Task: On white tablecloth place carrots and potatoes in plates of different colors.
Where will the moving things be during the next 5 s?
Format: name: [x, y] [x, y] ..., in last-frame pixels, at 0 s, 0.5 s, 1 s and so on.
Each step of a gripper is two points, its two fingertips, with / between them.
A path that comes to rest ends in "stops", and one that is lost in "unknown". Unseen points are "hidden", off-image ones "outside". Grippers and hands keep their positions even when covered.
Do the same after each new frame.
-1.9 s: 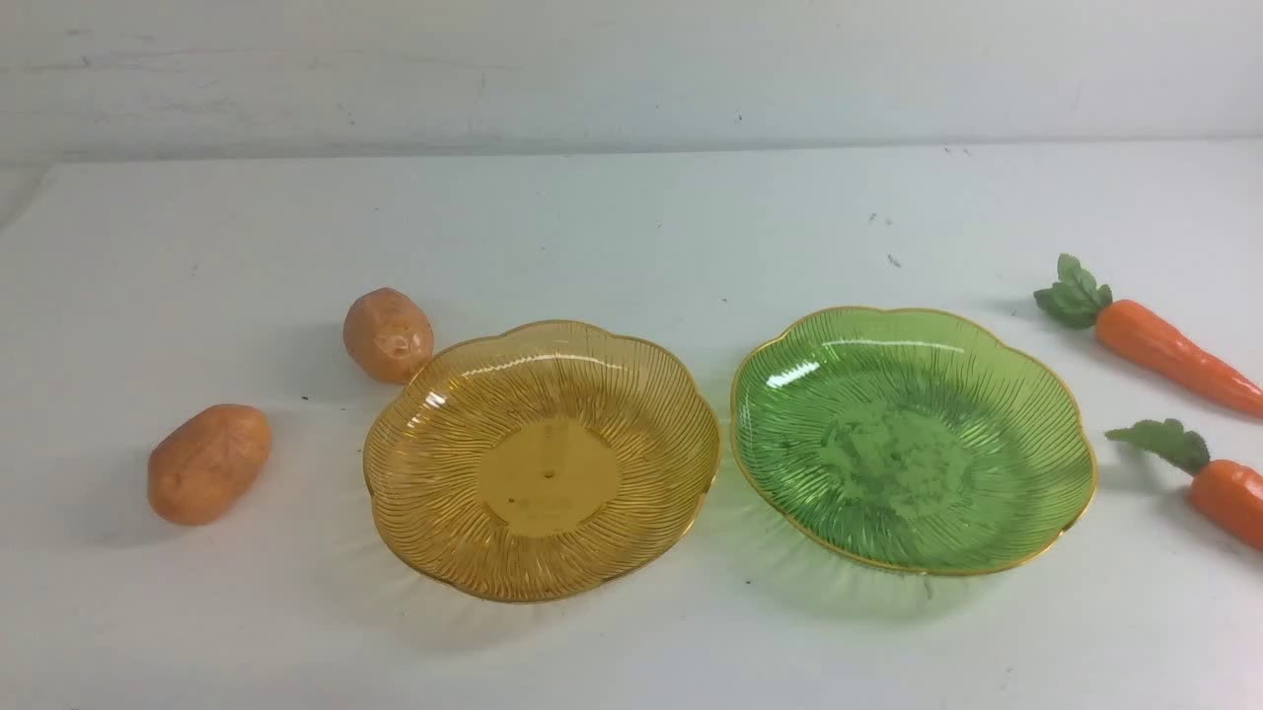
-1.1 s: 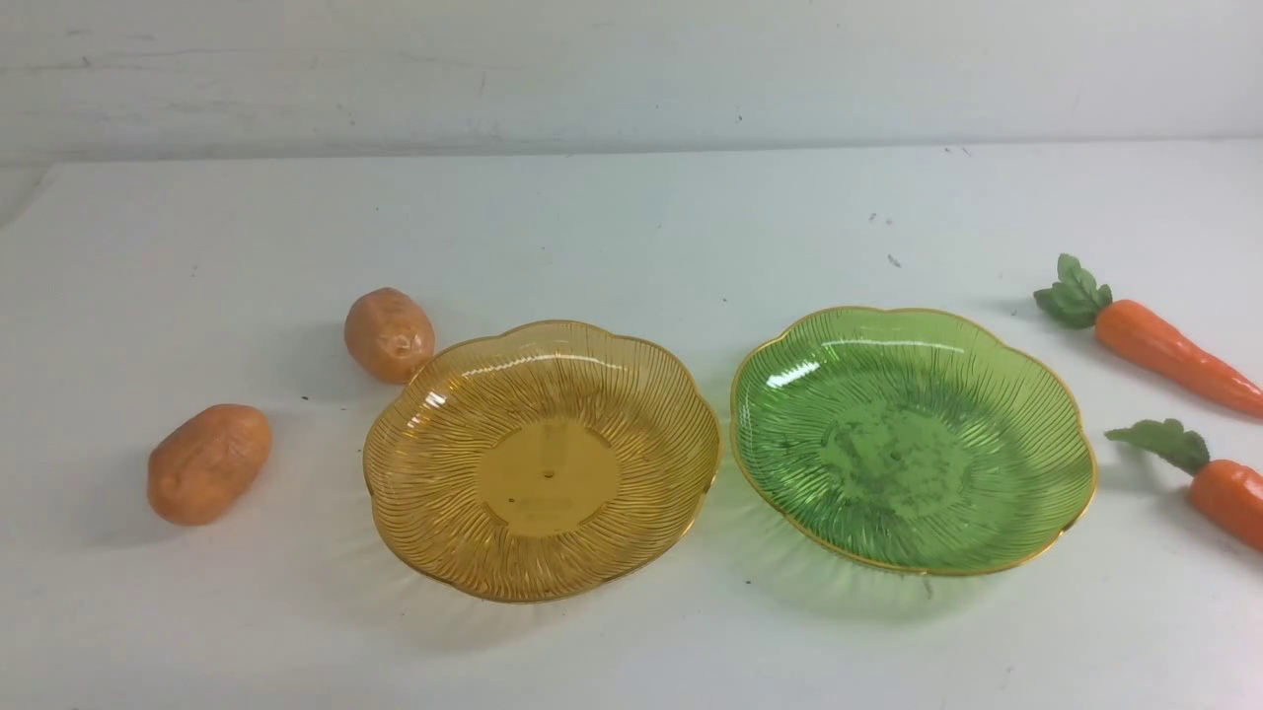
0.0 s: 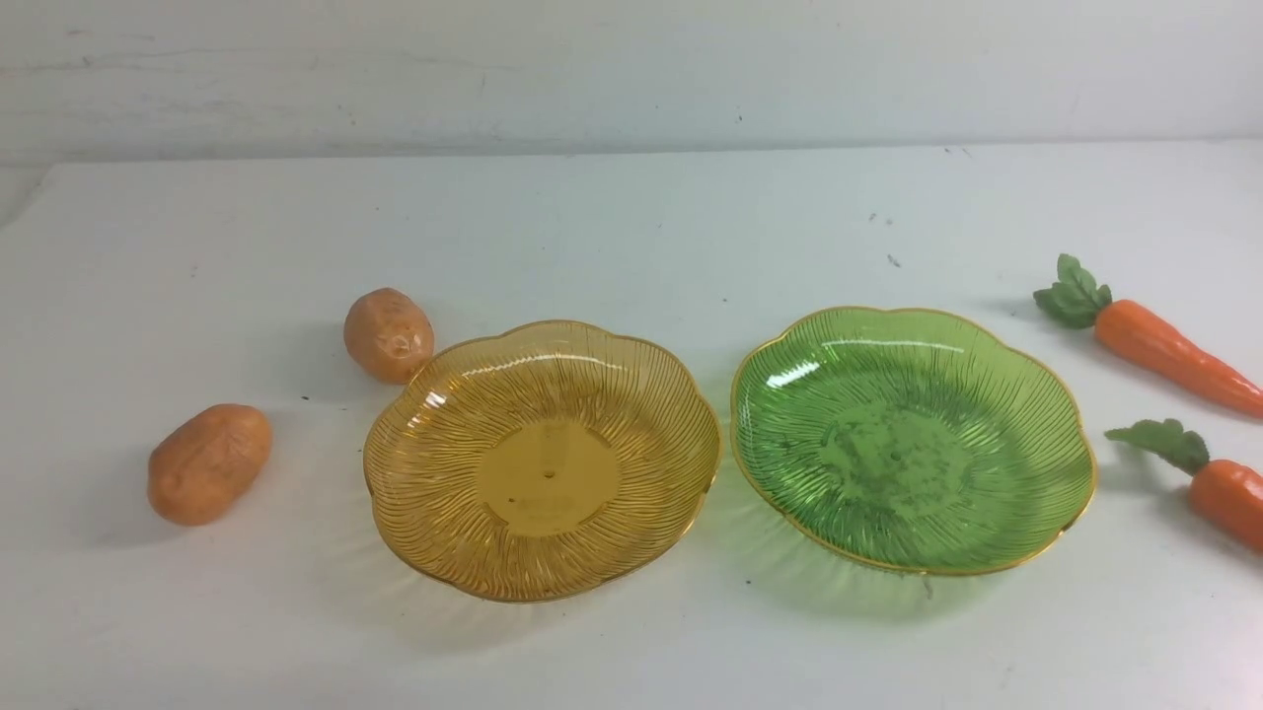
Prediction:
orange toy carrot with leaves: [1228, 493] [1228, 493] [1228, 493] [1229, 496] [1244, 412] [1059, 359] [952, 404] [922, 430] stops
orange toy carrot with leaves: [1155, 343] [1155, 343] [1155, 343] [1155, 343] [1155, 343] [1155, 343] [1155, 343] [1155, 343] [1118, 315] [1058, 267] [944, 315]
robot's left gripper: outside outside outside outside outside outside outside outside outside outside [30, 622]/[30, 622]
robot's right gripper: outside outside outside [1231, 551]/outside outside [1022, 364]/[1061, 364] [1132, 343]/[1166, 335] [1134, 349]/[1175, 330] [1104, 362]/[1171, 326] [1128, 330]/[1174, 318] [897, 317]/[945, 313]

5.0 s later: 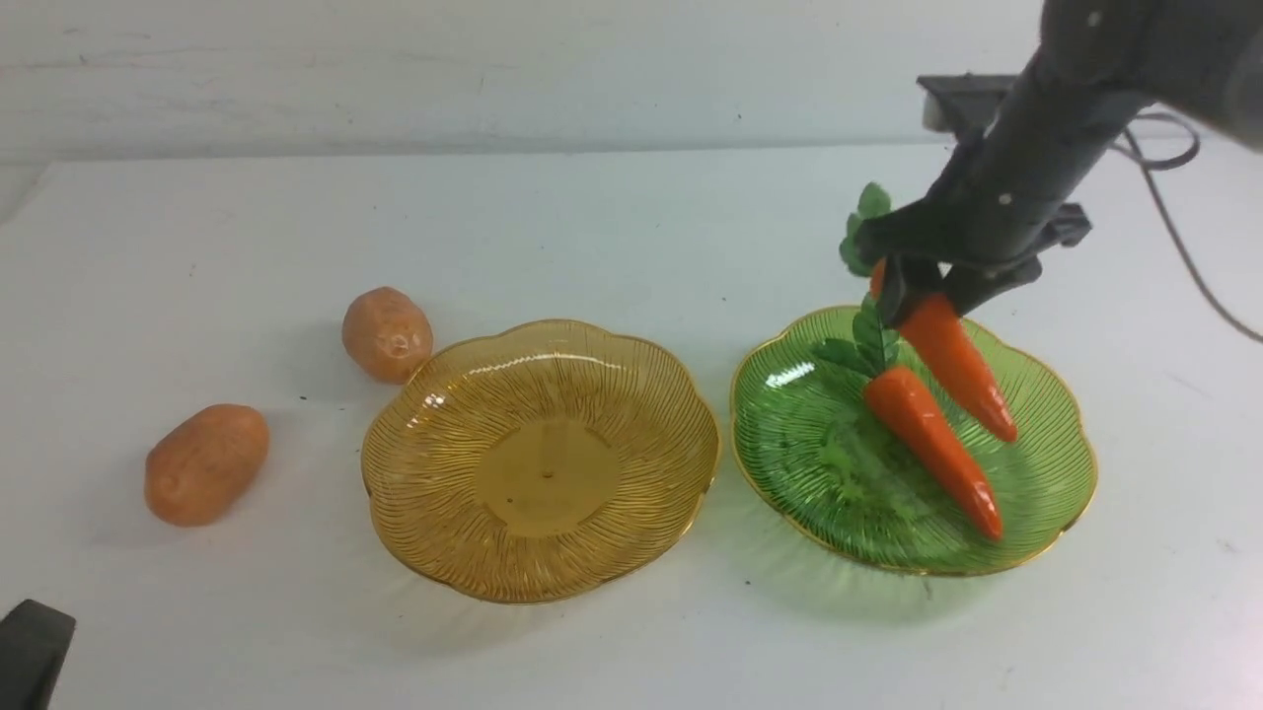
orange toy carrot with leaves: [931, 327] [879, 383] [831, 436] stops
brown toy potato: [207, 463] [207, 463] [207, 463] [202, 458] [213, 456] [447, 429] [575, 490] [567, 454] [550, 406] [556, 401] [562, 397]
brown toy potato: [389, 335] [389, 335] [389, 335] [389, 335] [389, 335] hidden [389, 335] [389, 335] [403, 356] [428, 395] [454, 435]
robot's left gripper: [25, 618]/[25, 618] [87, 592]/[87, 592] [115, 436]/[162, 434] [127, 429]/[216, 434] [147, 449]/[202, 452] [471, 418]/[529, 408] [436, 384]/[521, 358] [380, 287]/[384, 285] [334, 340]/[412, 308] [335, 312]/[389, 303] [405, 460]/[466, 464]
robot's right gripper: [887, 325]/[939, 321] [910, 286]/[967, 279] [1128, 415]/[1128, 415] [1117, 450]/[1117, 450] [1114, 447]/[1114, 446] [1091, 448]/[1091, 448] [1094, 457]/[1094, 457] [1090, 457]/[1090, 457] stops

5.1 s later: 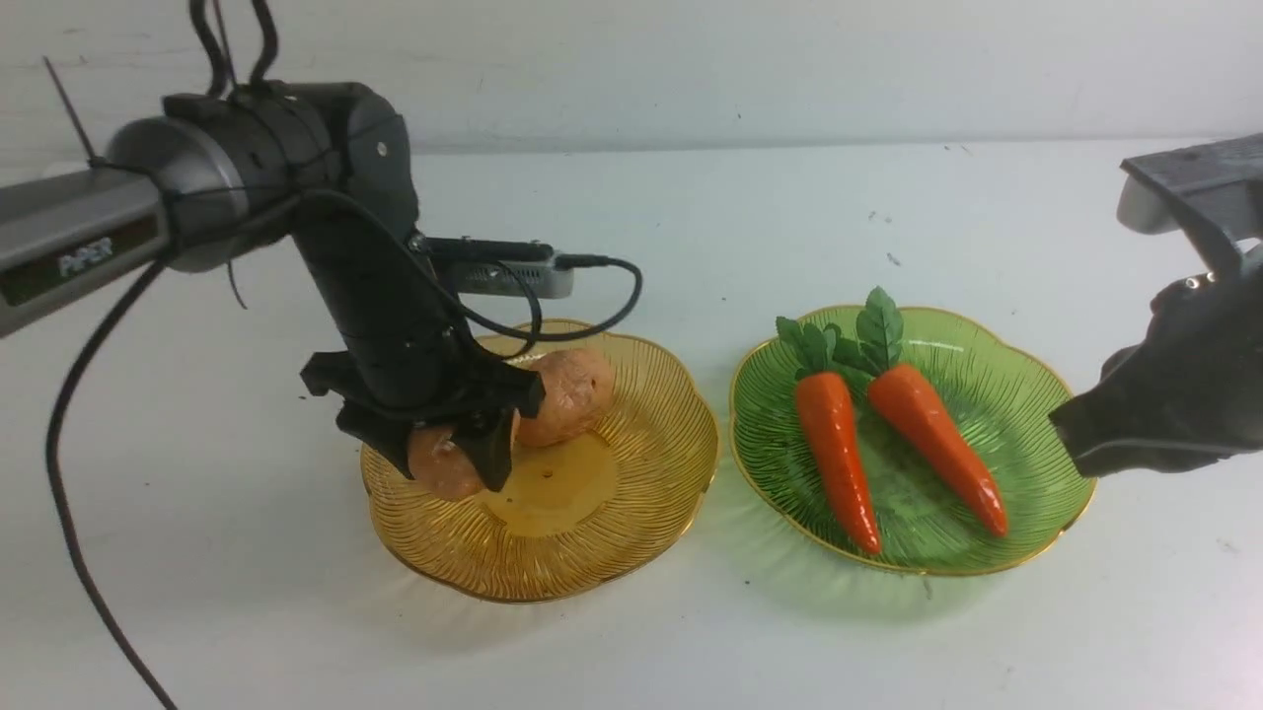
brown toy potato: [458, 440] [460, 469] [462, 499] [479, 490] [463, 495] [471, 492] stops
robot's left gripper: [421, 472]/[484, 479] [409, 428]/[506, 447] [440, 427]/[463, 433] [446, 426]/[446, 426] [418, 291]/[418, 291] outside outside [14, 654]/[15, 654] outside outside outside
robot's right gripper: [1085, 457]/[1085, 457] outside outside outside outside outside outside stops

